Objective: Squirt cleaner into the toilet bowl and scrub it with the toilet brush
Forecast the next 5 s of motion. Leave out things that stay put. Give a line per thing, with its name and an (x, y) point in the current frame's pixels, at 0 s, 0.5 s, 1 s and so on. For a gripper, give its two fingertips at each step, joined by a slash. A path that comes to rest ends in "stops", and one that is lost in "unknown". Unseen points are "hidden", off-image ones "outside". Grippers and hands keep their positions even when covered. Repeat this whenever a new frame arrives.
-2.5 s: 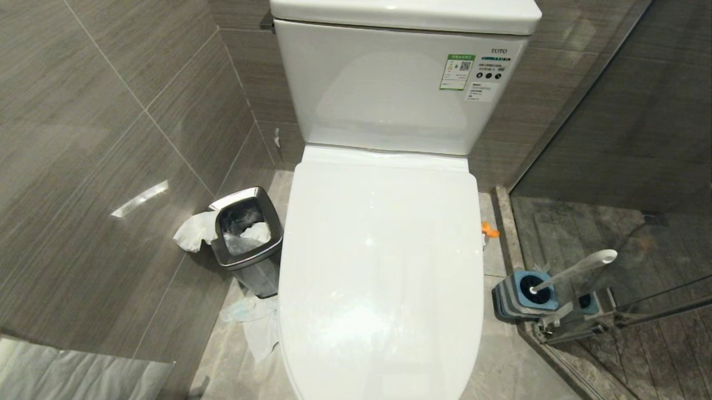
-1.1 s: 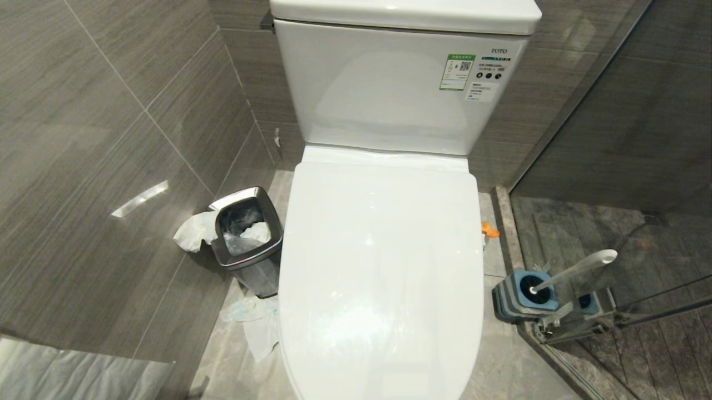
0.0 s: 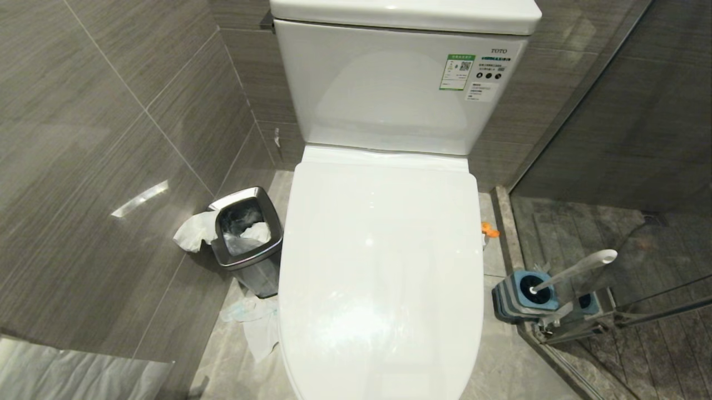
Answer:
robot's left gripper: outside outside outside outside outside outside outside outside outside outside (58, 261)/(60, 263)

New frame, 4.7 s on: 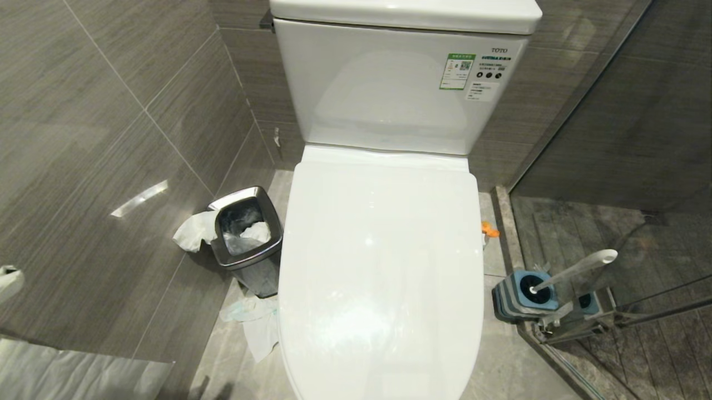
robot's left gripper: (14, 270)/(17, 271) (73, 253)/(75, 254) (104, 269)/(106, 270) (148, 277)/(150, 278) (195, 281)/(196, 282) (201, 279)/(203, 279) (198, 295)/(199, 295) (212, 324)/(213, 325) (234, 319)/(236, 319) stops

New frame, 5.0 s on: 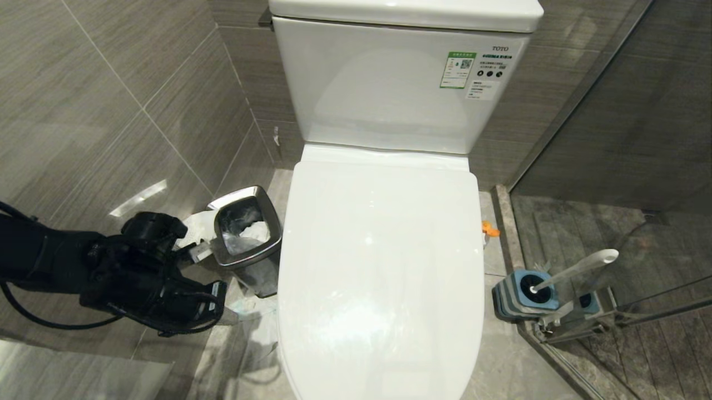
robot's left gripper: (235, 317)/(236, 317) (246, 313)/(247, 313) (254, 315)/(255, 315) (246, 314)/(246, 313) (244, 302)/(245, 301) (243, 287)/(243, 286) (232, 306)/(232, 305) (230, 322)/(230, 322) (241, 340)/(241, 339) (257, 346)/(257, 346) (258, 347)/(258, 346)

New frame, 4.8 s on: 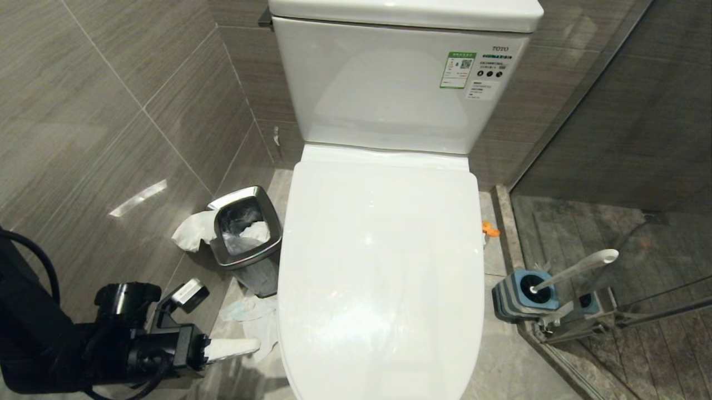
robot's left gripper: (258, 347)/(258, 346) (259, 347)/(259, 347) (266, 349)/(266, 349) (267, 348)/(267, 348) (265, 347)/(265, 346) (266, 347)/(266, 346) (266, 349)/(265, 343) (266, 345)/(261, 338) (270, 349)/(269, 342) (277, 352)/(281, 348) (277, 352)/(281, 348)

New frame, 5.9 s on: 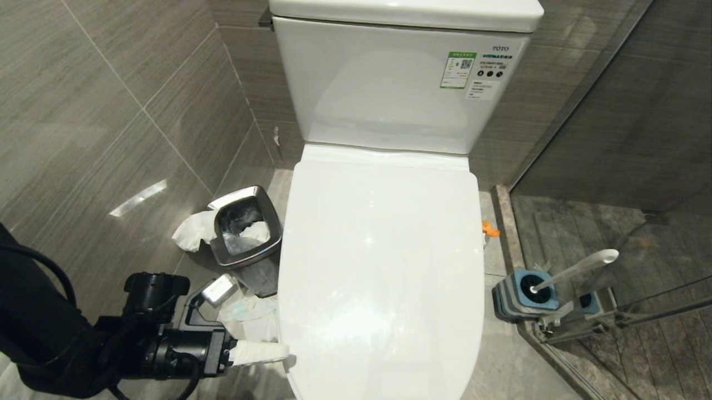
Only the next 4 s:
robot's left gripper: (282, 354)/(288, 354) (280, 347)/(293, 353) (283, 350)/(297, 360) (287, 355)/(300, 368) (296, 363)/(304, 377) (303, 368)/(308, 383) (306, 363)/(311, 375) (305, 349)/(315, 353) (309, 327)/(316, 313)

